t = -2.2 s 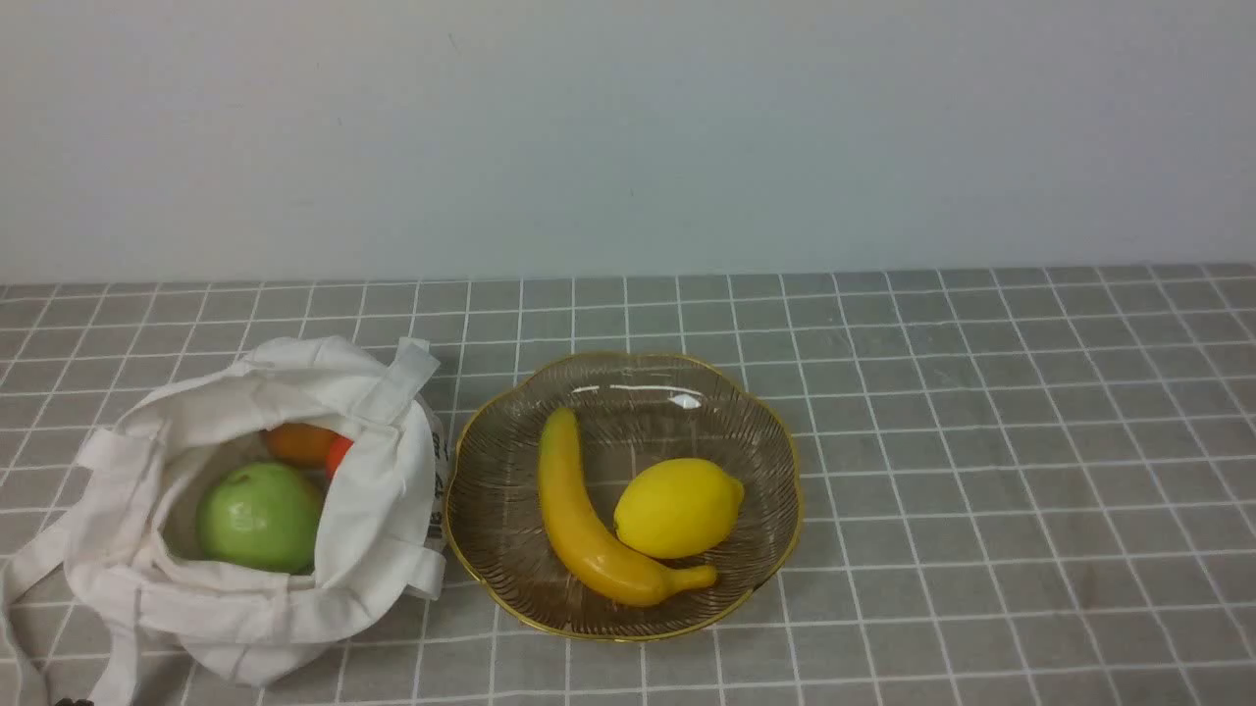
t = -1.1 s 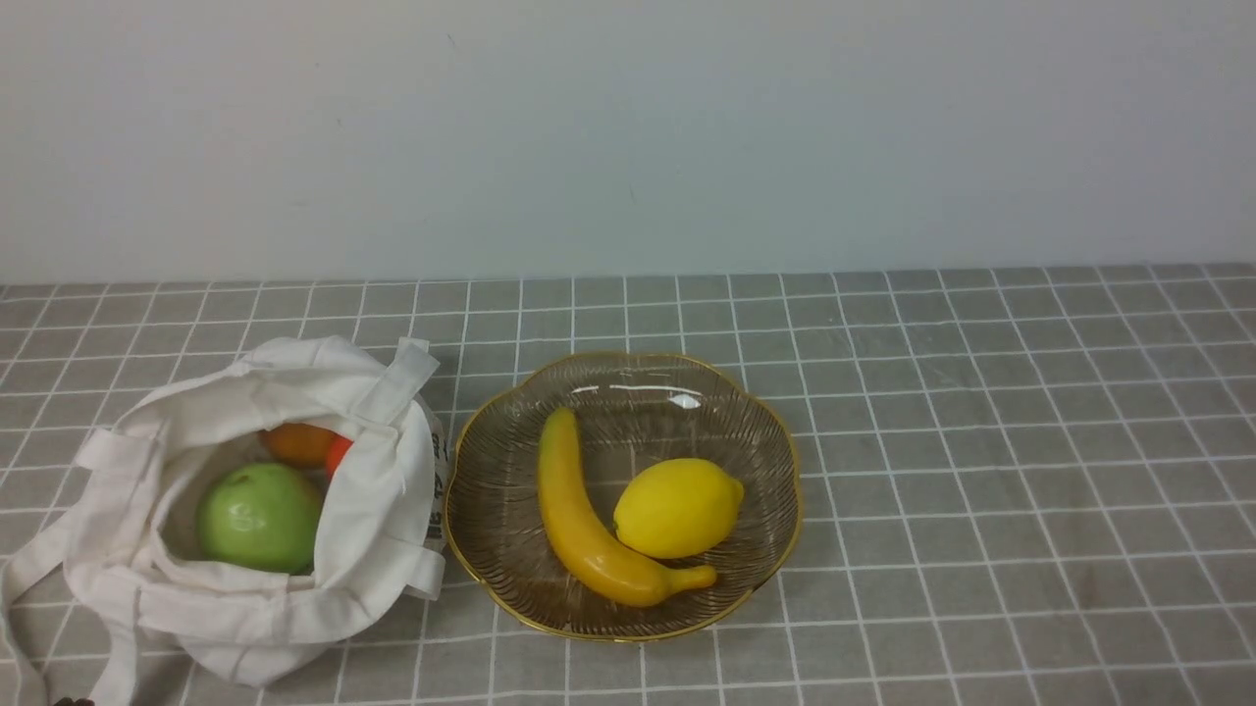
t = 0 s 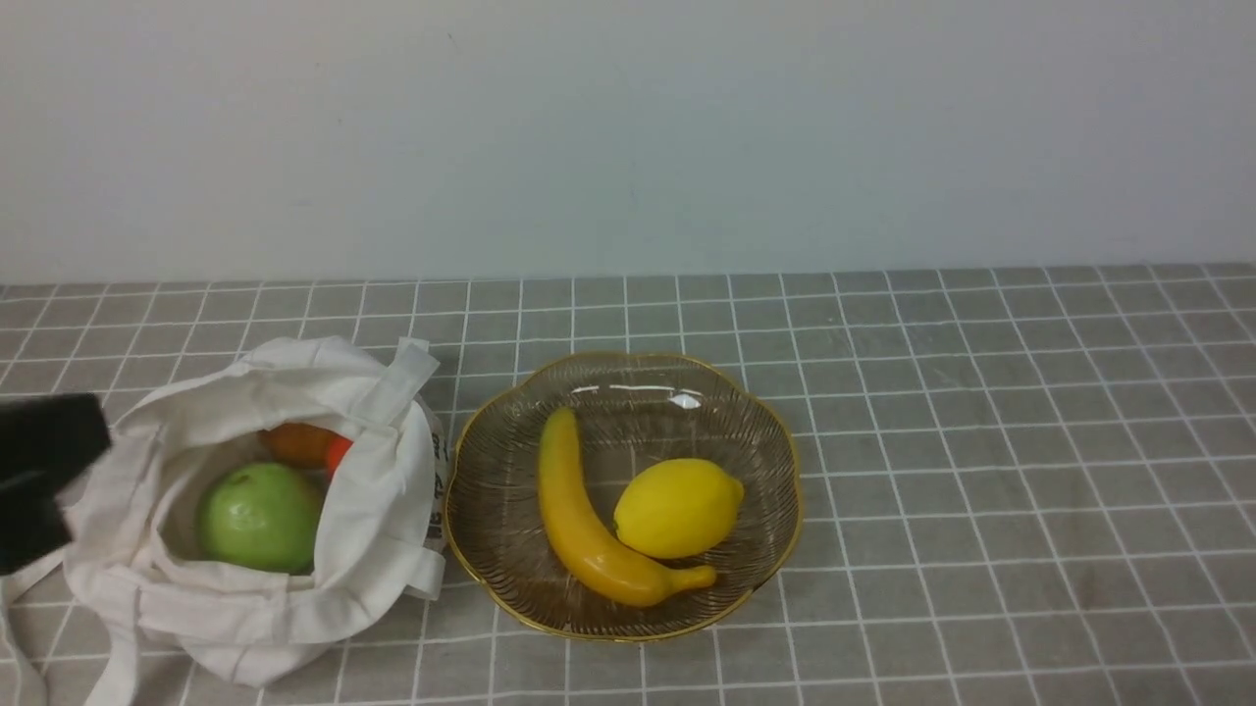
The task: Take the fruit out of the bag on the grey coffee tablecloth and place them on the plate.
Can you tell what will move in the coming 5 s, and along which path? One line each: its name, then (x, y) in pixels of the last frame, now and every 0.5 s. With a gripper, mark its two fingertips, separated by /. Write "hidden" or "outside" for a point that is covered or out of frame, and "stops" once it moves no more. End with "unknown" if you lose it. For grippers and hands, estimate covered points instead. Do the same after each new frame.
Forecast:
green apple: (261, 522) (261, 522) (261, 522) (256, 524) (243, 524) (223, 513) (340, 499) (456, 484) (514, 458) stops
robot's left gripper: (98, 424)/(98, 424) (245, 517)/(245, 517) (225, 485)/(284, 498) (207, 488)/(307, 515) (203, 504)/(294, 523) (119, 480)/(230, 492) (292, 395)/(393, 419) (442, 467)/(525, 485) (452, 461)/(539, 468) (465, 423)/(551, 439) (464, 437)/(550, 456)

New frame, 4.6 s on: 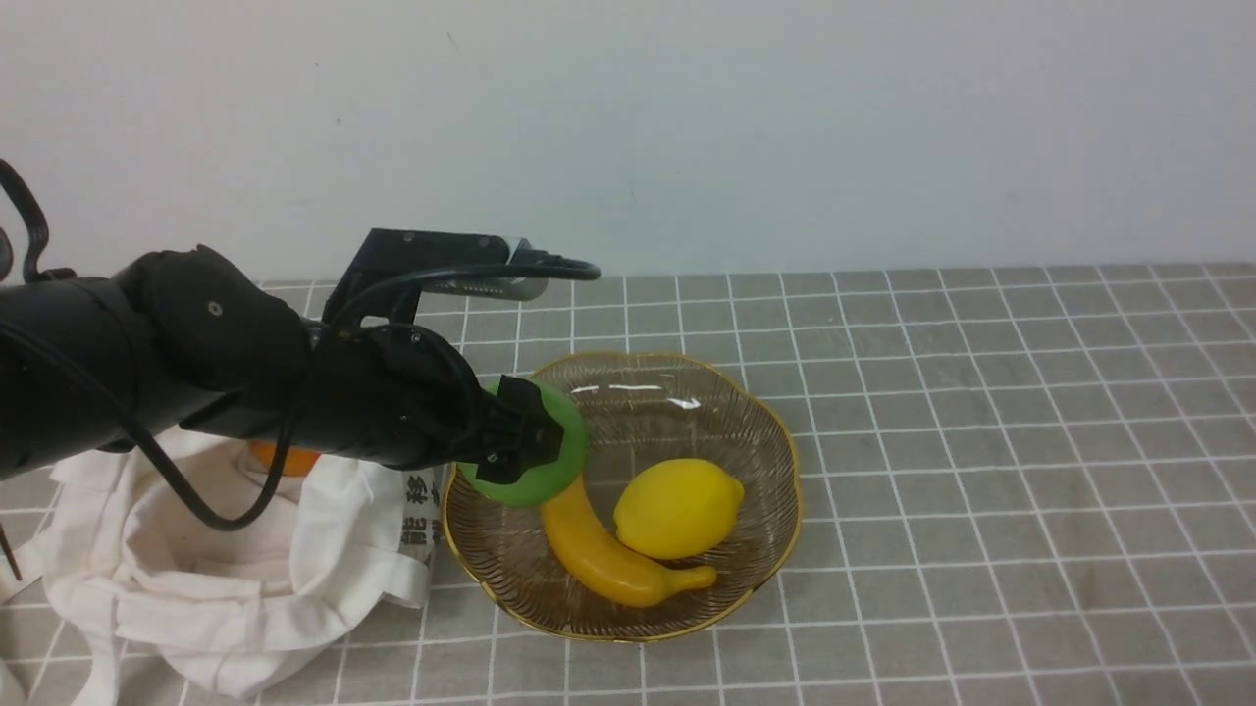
green apple: (524, 445) (522, 457) (533, 479) (540, 492) stops
yellow banana: (593, 533) (593, 533) (623, 514) (642, 502) stops
yellow lemon: (679, 508) (679, 508) (705, 490) (720, 479) stops
robot's left gripper: (465, 427)/(552, 443) (464, 437)/(550, 456) (454, 435)/(546, 462) (356, 284)/(444, 311) (284, 396)/(315, 419) outside outside outside outside outside outside

